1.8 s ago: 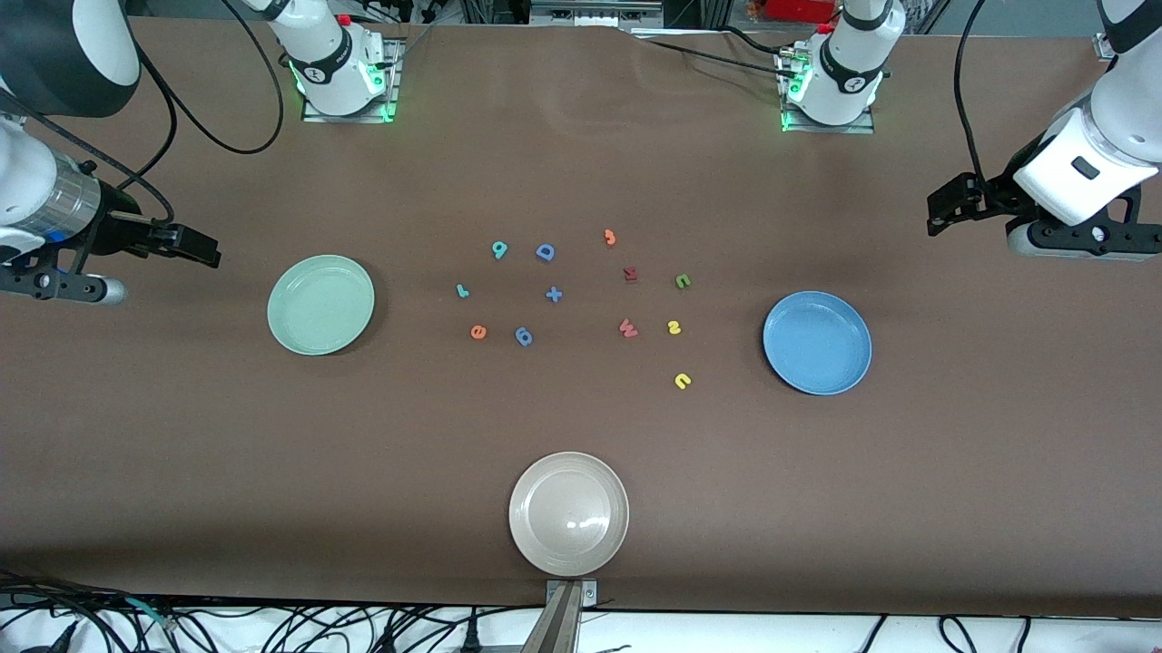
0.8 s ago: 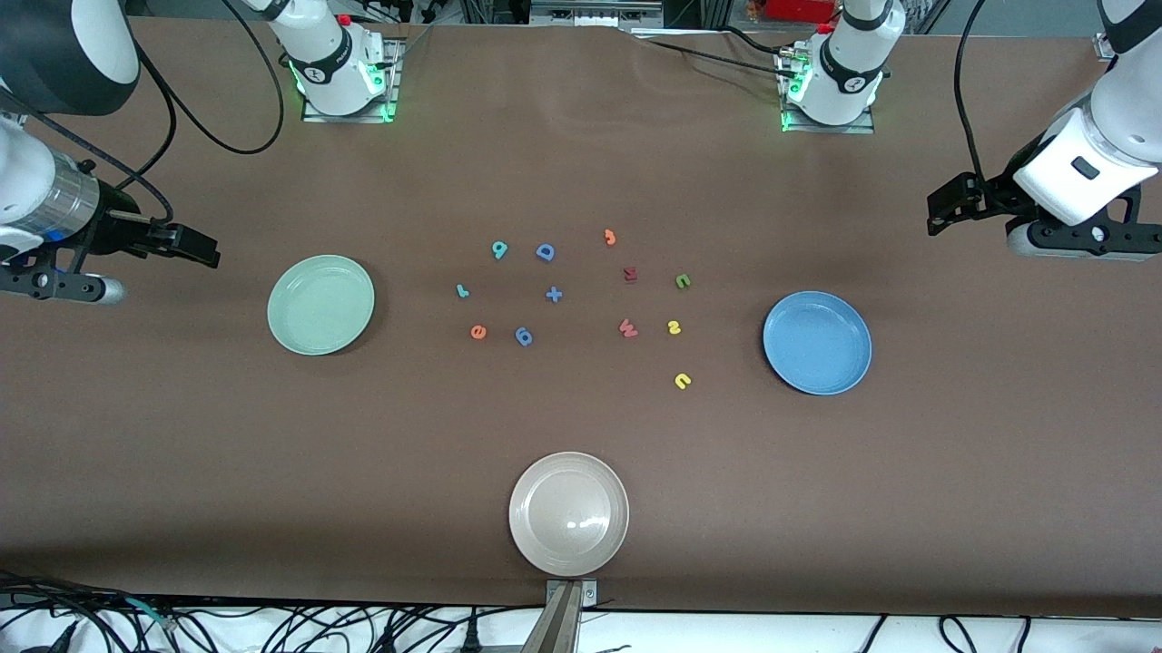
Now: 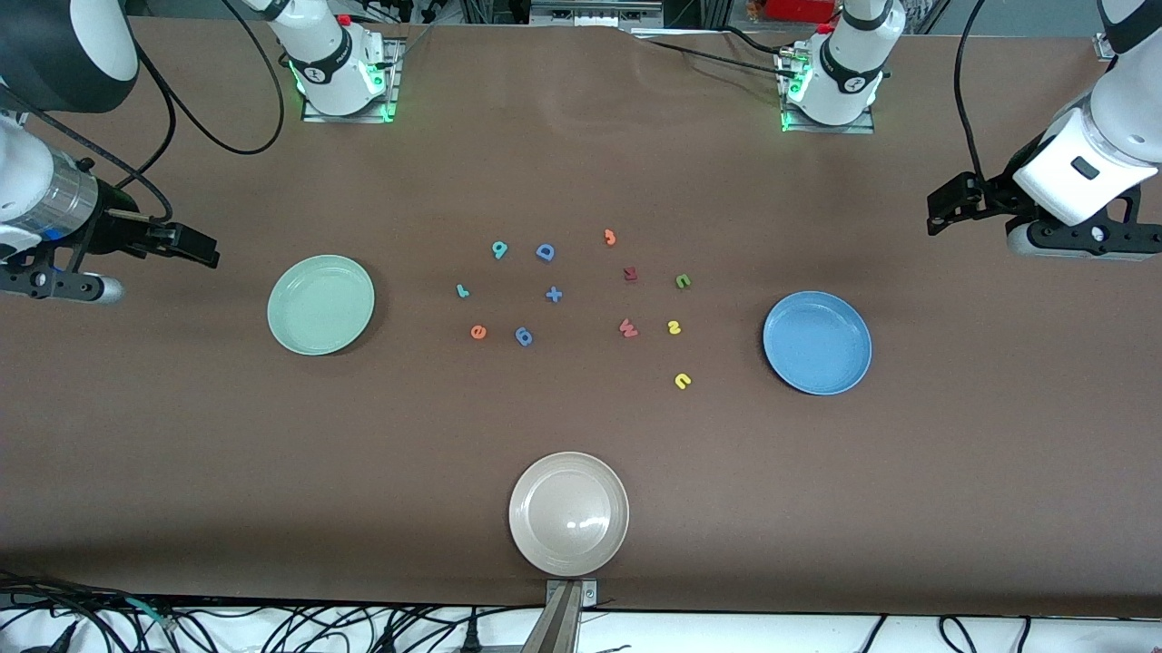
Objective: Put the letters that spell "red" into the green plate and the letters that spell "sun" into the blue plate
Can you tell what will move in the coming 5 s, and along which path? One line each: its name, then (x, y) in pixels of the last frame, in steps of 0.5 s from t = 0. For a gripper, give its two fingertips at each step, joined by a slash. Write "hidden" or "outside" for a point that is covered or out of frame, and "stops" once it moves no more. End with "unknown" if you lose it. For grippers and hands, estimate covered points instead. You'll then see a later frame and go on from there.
robot's left gripper: (932, 227)/(1004, 230) (932, 227)/(1004, 230) (932, 227)/(1004, 230) (932, 227)/(1004, 230) (932, 227)/(1004, 230) (932, 227)/(1004, 230) (932, 227)/(1004, 230) (930, 224)/(1002, 228) (899, 218)/(966, 224) (821, 269)/(881, 279) (731, 335)/(782, 347)
robot's right gripper: (150, 253)/(214, 262) (152, 249)/(216, 258) (152, 248)/(216, 257) (152, 248)/(216, 257) (157, 248)/(222, 256) (158, 248)/(222, 256) (178, 247)/(243, 253) (276, 241)/(335, 255) (367, 244)/(418, 262) (433, 237)/(476, 256) (463, 241)/(500, 263)

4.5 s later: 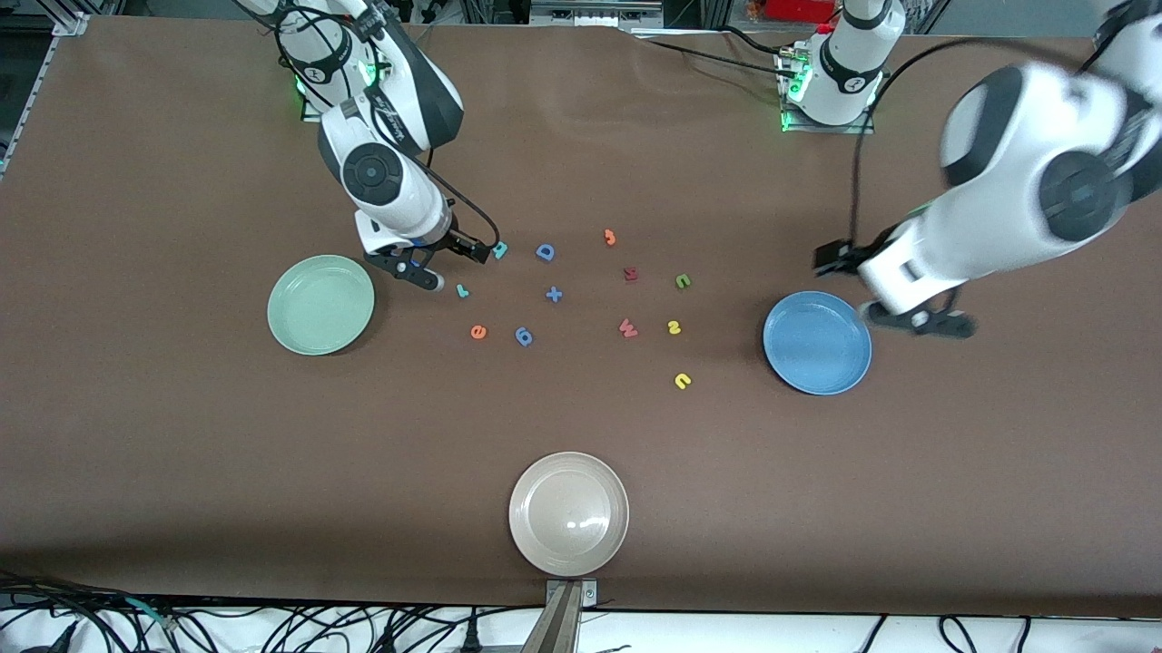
teal letter d: (499, 249) hidden hidden hidden hidden hidden hidden hidden hidden hidden (467, 232)
robot's left gripper: (816, 273)/(876, 283) (729, 337)/(780, 348) (684, 367)/(731, 381) (666, 370)/(710, 384) (669, 372)/(694, 380) (669, 371)/(688, 378) (671, 372)/(685, 377) (679, 371)/(694, 376) (739, 357)/(755, 361) (797, 343)/(814, 346) (782, 334)/(814, 341)
robot's right gripper: (434, 236)/(477, 256) (464, 241)/(501, 263) (474, 238)/(508, 259) (479, 240)/(510, 258) (487, 245)/(504, 255) (497, 252)/(497, 252) (498, 253)/(498, 253) (489, 247)/(507, 258) (488, 245)/(506, 256) (493, 248)/(503, 254) (437, 248)/(438, 248)

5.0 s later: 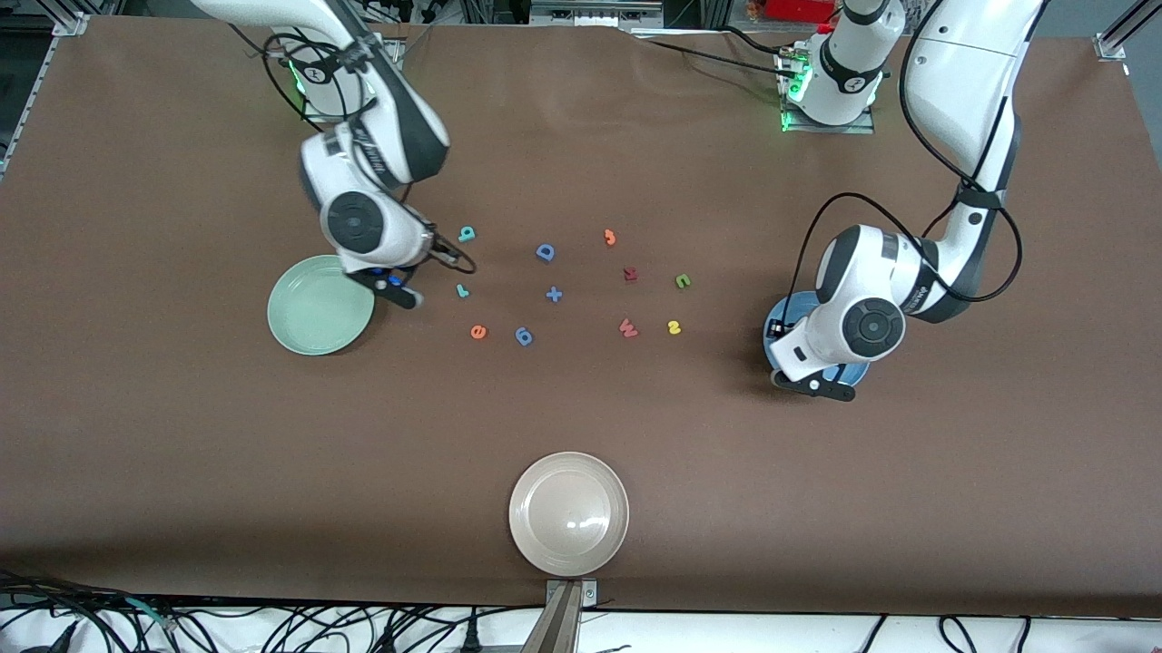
yellow letter s: (674, 326) hidden hidden hidden hidden hidden hidden hidden hidden hidden (822, 312)
robot's left gripper: (781, 334)/(813, 341) (691, 313)/(739, 320) (653, 331)/(700, 329) (651, 330)/(696, 327) (658, 329)/(687, 326) (669, 328)/(683, 327) (711, 336)/(726, 335) (769, 337)/(784, 339) (786, 333)/(813, 337) (738, 319)/(785, 324) (678, 287)/(725, 285)
robot's right gripper: (435, 248)/(436, 248) (335, 261)/(336, 261) (310, 279)/(311, 279) (307, 285)/(319, 286) (304, 282)/(352, 282) (361, 283)/(410, 288) (417, 304)/(463, 313) (437, 316)/(481, 326) (443, 328)/(485, 339) (459, 323)/(500, 335) (465, 328)/(493, 336)

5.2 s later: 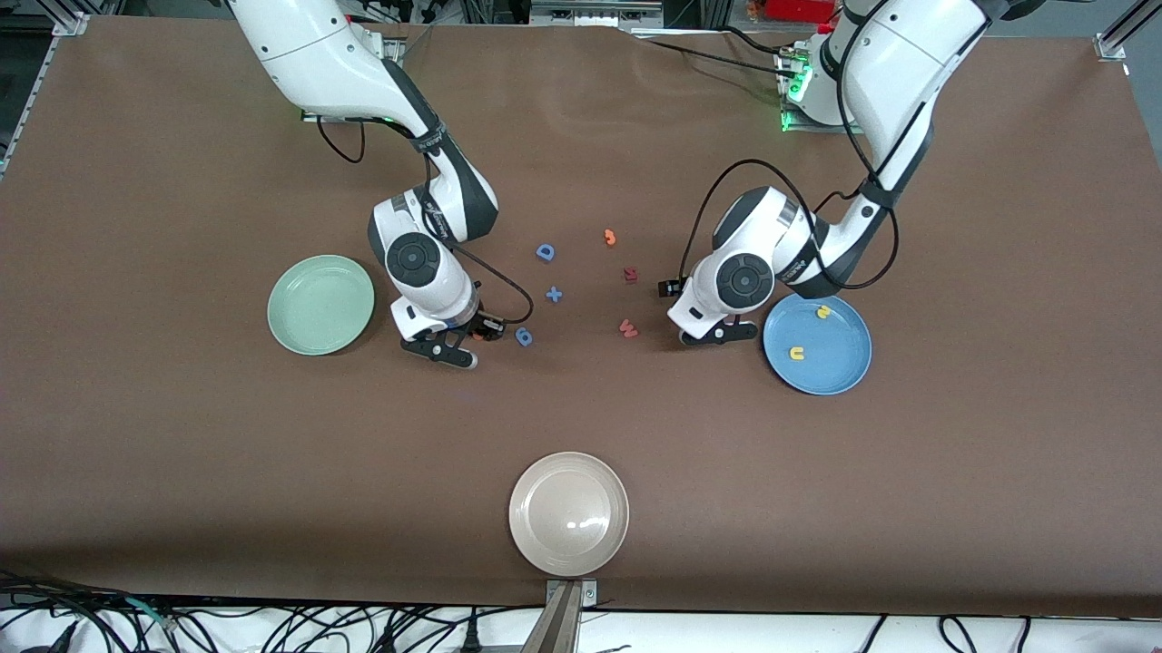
orange letter e: (477, 332) hidden hidden hidden hidden hidden hidden hidden (303, 294) stops
robot's left gripper: (674, 287)/(720, 282) (666, 283)/(707, 273) (665, 284)/(699, 274) (673, 282)/(689, 277) (677, 283)/(689, 280) (700, 275)/(713, 271) (785, 299)/(799, 298) (813, 307)/(827, 307) (796, 310)/(841, 310) (818, 318)/(872, 317) (870, 293)/(938, 303)
robot's right gripper: (471, 331)/(488, 336) (460, 335)/(473, 339) (364, 304)/(380, 307) (272, 295)/(287, 295) (289, 293)/(302, 293) (290, 292)/(311, 292) (286, 290)/(327, 292) (345, 268)/(391, 279) (410, 248)/(454, 260) (449, 234)/(490, 245) (445, 230)/(484, 241)

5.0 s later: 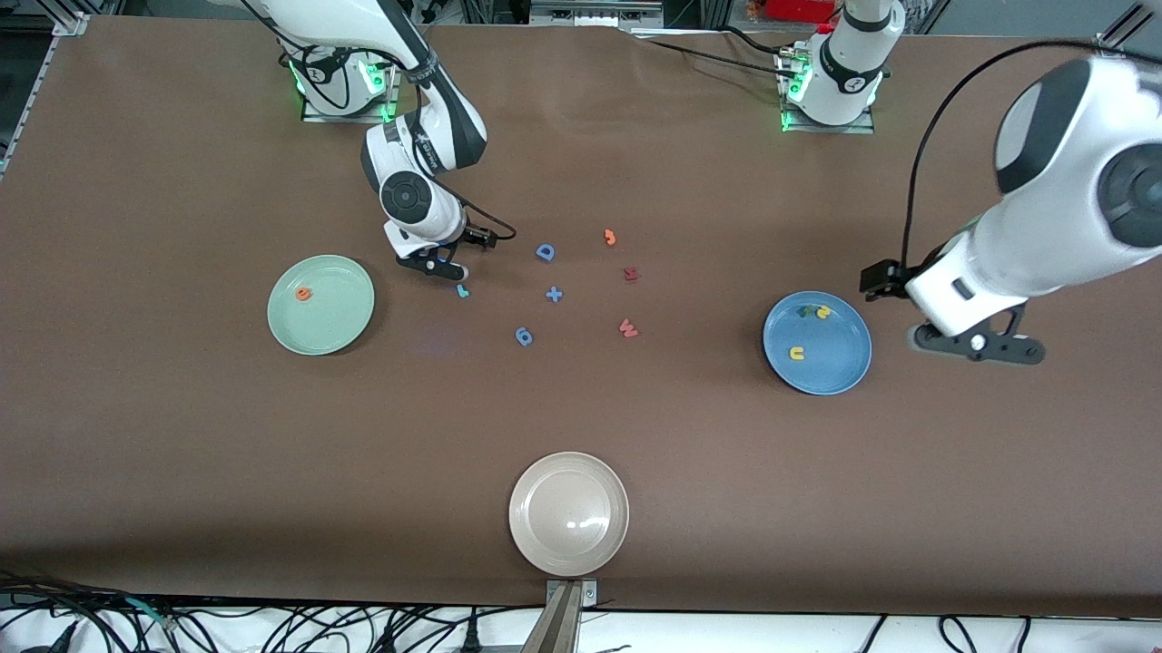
robot's left gripper: (871, 293)/(940, 302) (918, 234)/(992, 244) (903, 218)/(975, 229) stops
robot's right gripper: (445, 230)/(484, 241) (460, 233)/(473, 237) (451, 229)/(464, 233) (359, 230)/(373, 233) (285, 253)/(301, 255) (305, 273)/(321, 275) (307, 280)/(322, 281) (322, 279)/(337, 281) (311, 282)/(345, 284) (317, 264)/(363, 272) (378, 259)/(427, 263)

